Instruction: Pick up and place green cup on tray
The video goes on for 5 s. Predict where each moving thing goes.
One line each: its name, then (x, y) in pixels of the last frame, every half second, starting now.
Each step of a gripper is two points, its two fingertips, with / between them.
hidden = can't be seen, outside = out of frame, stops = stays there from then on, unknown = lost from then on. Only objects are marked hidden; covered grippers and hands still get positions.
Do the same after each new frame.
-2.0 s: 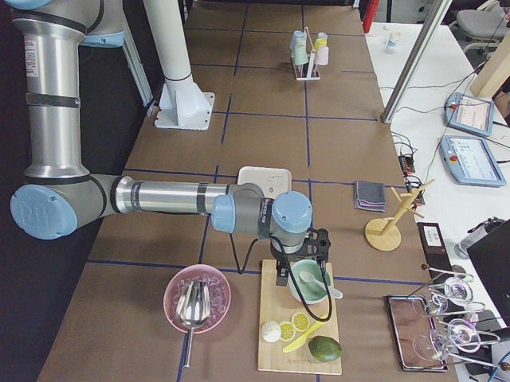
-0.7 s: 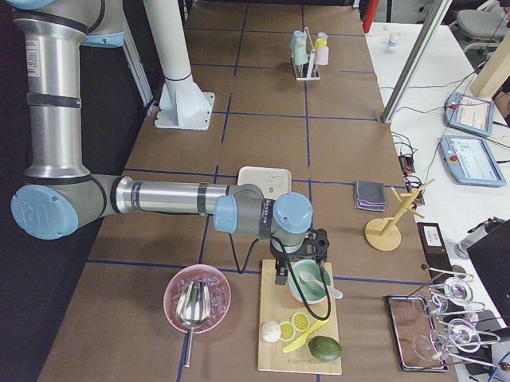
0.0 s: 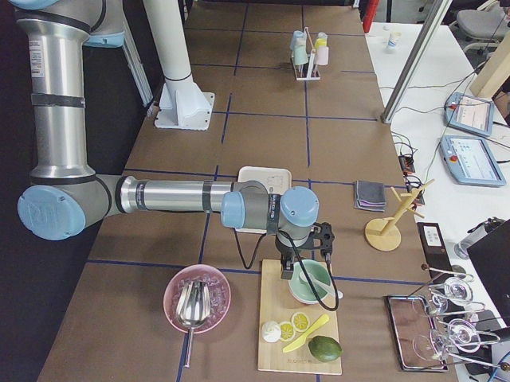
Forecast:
robot's right gripper: (286, 244)/(285, 272) (288, 241)/(287, 269) (280, 230)/(278, 256) (272, 218)/(268, 241) (263, 219)/(260, 240) (258, 219)/(255, 240) (256, 223)/(253, 244) (255, 224)/(252, 244) (254, 230)/(253, 239) (254, 231)/(254, 235) (256, 227)/(256, 228)

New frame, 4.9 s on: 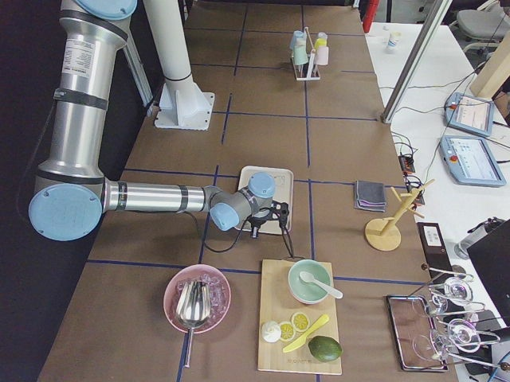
cream rectangular tray: (265, 200) (275, 180) (285, 161) (283, 136) (279, 111) (272, 107) (268, 107) (270, 107) (271, 108) stops
robot's right gripper: (255, 229)/(255, 231) (265, 208)/(265, 209) (281, 174)/(281, 175) (283, 143)/(283, 144) (270, 129)/(270, 130) (260, 129)/(260, 130) (259, 129)/(259, 129) (260, 128)/(260, 129) (264, 127)/(264, 128) stops

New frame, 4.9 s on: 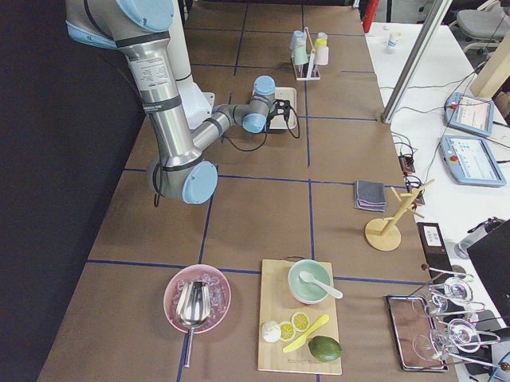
robot's left gripper: outside outside outside outside outside outside outside/(290, 4) (298, 5)/(284, 14) (301, 23)/(287, 24) (298, 42)/(285, 38) (298, 53)/(285, 48)
robot's right gripper: (267, 128)/(267, 129) (268, 124)/(267, 133) (271, 118)/(269, 134) (278, 115)/(276, 132) (287, 121)/(286, 137) (294, 131)/(295, 147) (296, 148)/(298, 165) (295, 169)/(299, 187) (297, 187)/(301, 208) (300, 198)/(303, 221) (300, 200)/(304, 222)

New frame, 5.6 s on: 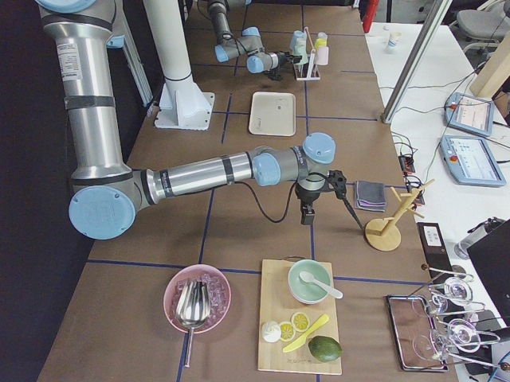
green cup: (300, 55) (300, 55) (300, 55) (301, 54) (302, 52) (302, 50) (302, 48) (302, 44) (301, 40) (300, 38) (297, 38)
robot's left gripper: (300, 58)/(288, 55) (304, 56)/(292, 54) (306, 58)/(294, 56) (307, 58)/(296, 56) (308, 56)/(299, 54) (308, 55)/(299, 53) (308, 52)/(299, 50) (308, 51)/(299, 49) (307, 46)/(298, 44) (306, 38)/(297, 36) (306, 22)/(296, 25)

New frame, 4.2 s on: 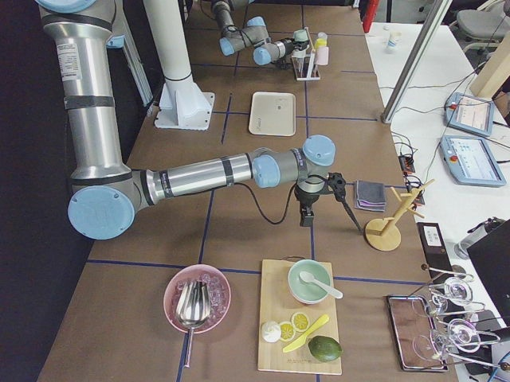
green cup: (301, 39) (299, 38) (296, 37) (292, 41) (284, 61) (277, 81) (272, 91) (269, 96) (271, 100) (274, 101) (276, 101)
robot's left gripper: (307, 44)/(298, 41) (307, 33)/(297, 31) (304, 21)/(294, 26) (295, 39)/(286, 48) (285, 61)/(276, 71) (280, 85)/(271, 93) (275, 97)/(266, 102) (273, 103)/(264, 107) (276, 104)/(267, 108) (279, 104)/(270, 109) (281, 104)/(273, 109)

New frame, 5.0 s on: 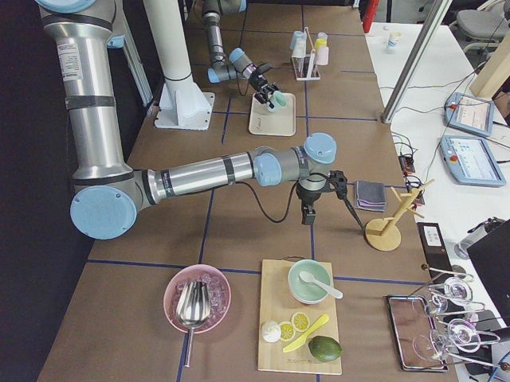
robot's left gripper: (281, 104)/(273, 109) (282, 103)/(274, 109) (283, 102)/(273, 109) (284, 101)/(274, 108) (285, 100)/(274, 108) (287, 98)/(276, 106) (290, 87)/(278, 95) (303, 73)/(291, 81) (320, 46)/(309, 54) (329, 6)/(321, 11) outside
robot's right gripper: (301, 200)/(305, 222) (301, 199)/(305, 222) (301, 200)/(305, 223) (301, 200)/(305, 223) (301, 200)/(305, 223) (301, 199)/(305, 222) (302, 199)/(305, 222) (302, 198)/(306, 221) (303, 197)/(307, 220) (305, 196)/(309, 219) (309, 193)/(314, 216)

